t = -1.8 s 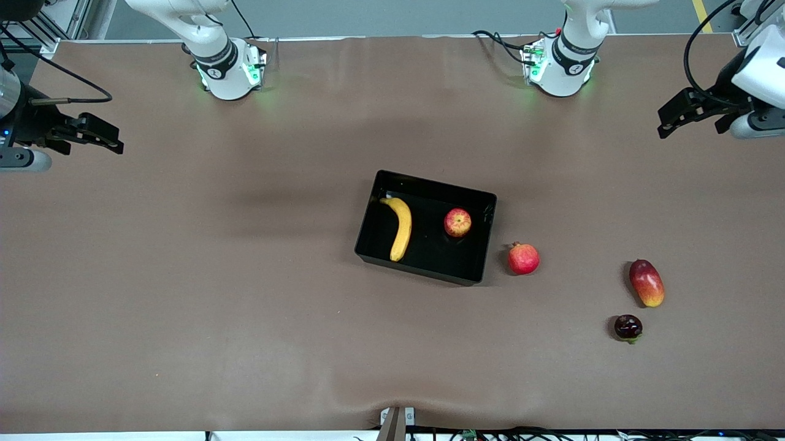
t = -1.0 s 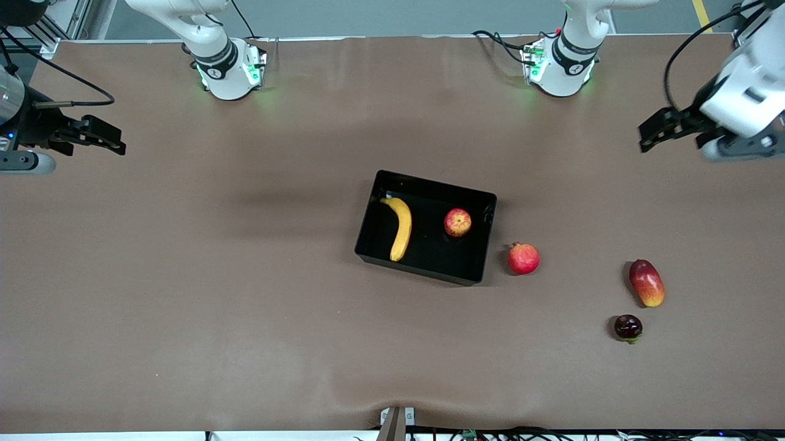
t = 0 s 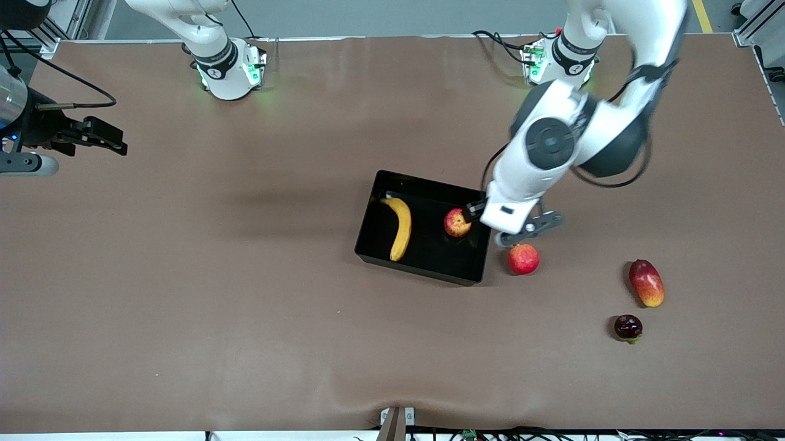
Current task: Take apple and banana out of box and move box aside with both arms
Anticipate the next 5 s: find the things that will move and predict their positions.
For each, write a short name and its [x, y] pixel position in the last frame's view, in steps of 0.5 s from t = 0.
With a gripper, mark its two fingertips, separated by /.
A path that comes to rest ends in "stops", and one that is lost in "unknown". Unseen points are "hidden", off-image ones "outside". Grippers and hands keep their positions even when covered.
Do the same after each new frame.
red-yellow apple: [457, 222] hidden hidden hidden [533, 228] [603, 229] [618, 229] stops
robot's left gripper: [472, 219]/[507, 204] [441, 229]/[471, 214] [441, 232]/[465, 220] [445, 235]/[468, 223] [527, 235]/[555, 221] [606, 240]/[633, 228] [609, 237]/[633, 226] [604, 236]/[627, 226] [601, 242]/[632, 230] [548, 235]/[583, 225] [436, 219]/[472, 220]
robot's right gripper: [77, 151]/[125, 150] [77, 151]/[125, 150] [78, 151]/[126, 150] [78, 151]/[126, 150] [79, 151]/[127, 150] [79, 152]/[127, 150] [79, 152]/[127, 150] [79, 152]/[127, 150] [79, 152]/[127, 150] [83, 153]/[130, 152] [117, 173]/[163, 169]

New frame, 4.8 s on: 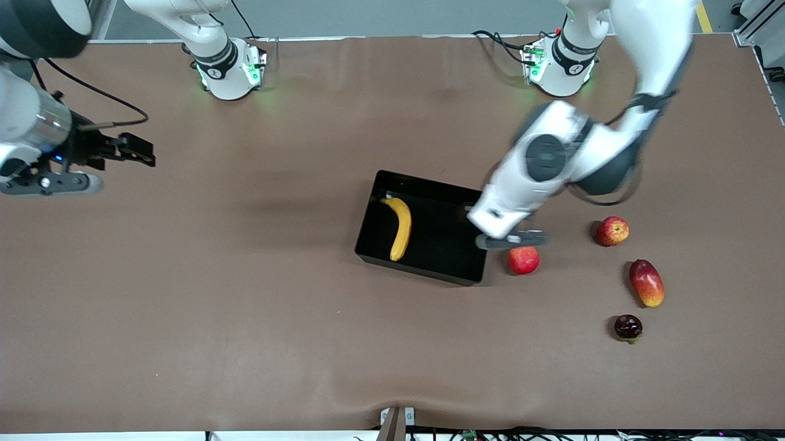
yellow banana: [400, 227] [400, 227] [400, 227] [402, 228] [410, 236] [477, 243] [555, 250] [613, 256] [621, 257] [601, 256] [586, 254]
robot's left gripper: [472, 222]/[510, 219] [409, 221]/[443, 225] [393, 221]/[424, 226] [403, 225]/[415, 227] [407, 232]/[421, 234] [471, 255]/[488, 253] [554, 253]/[571, 249] [618, 251]/[634, 247] [618, 257]/[633, 255] [597, 254]/[611, 253] [579, 252]/[592, 251]
robot's right gripper: [105, 165]/[151, 161] [121, 174]/[166, 170] [123, 174]/[168, 170] [139, 182]/[184, 177] [199, 202]/[239, 201] [233, 213]/[270, 211] [248, 217]/[284, 215] [306, 233]/[341, 226] [347, 235]/[380, 229] [360, 243]/[391, 238] [370, 245]/[387, 243]

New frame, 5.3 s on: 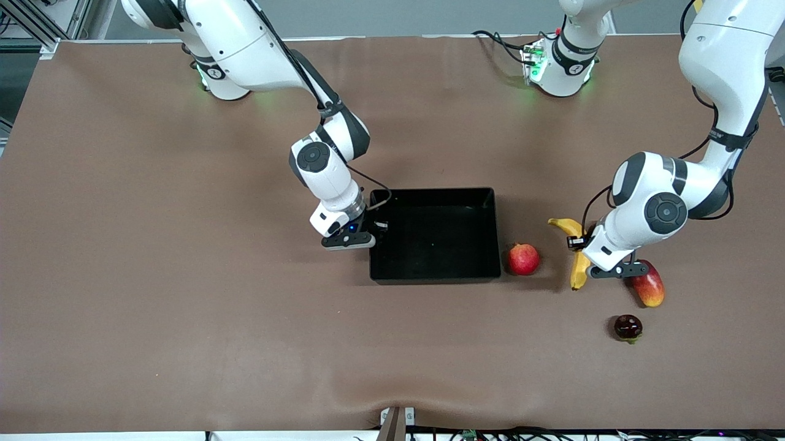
black box: [434, 235] [414, 235] [335, 246] [242, 240] [177, 230] [157, 235] [154, 242] stops
robot's left gripper: [574, 248]/[587, 247] [565, 248]/[578, 248] [565, 252]/[578, 252] [567, 259]/[580, 259] [579, 271]/[603, 271] [637, 255]/[685, 248] [656, 208]/[709, 198] [653, 167]/[709, 159] [661, 150]/[714, 142] [670, 139]/[724, 130] [681, 142]/[736, 132]
robot's right gripper: [374, 247]/[378, 247] [354, 247]/[357, 247] [259, 250]/[261, 251] [176, 242]/[179, 242] [112, 236]/[114, 235] [100, 248]/[103, 248] [107, 253]/[109, 253] [95, 249]/[108, 248] [77, 252]/[102, 249] [55, 255]/[85, 248] [50, 236]/[84, 230]

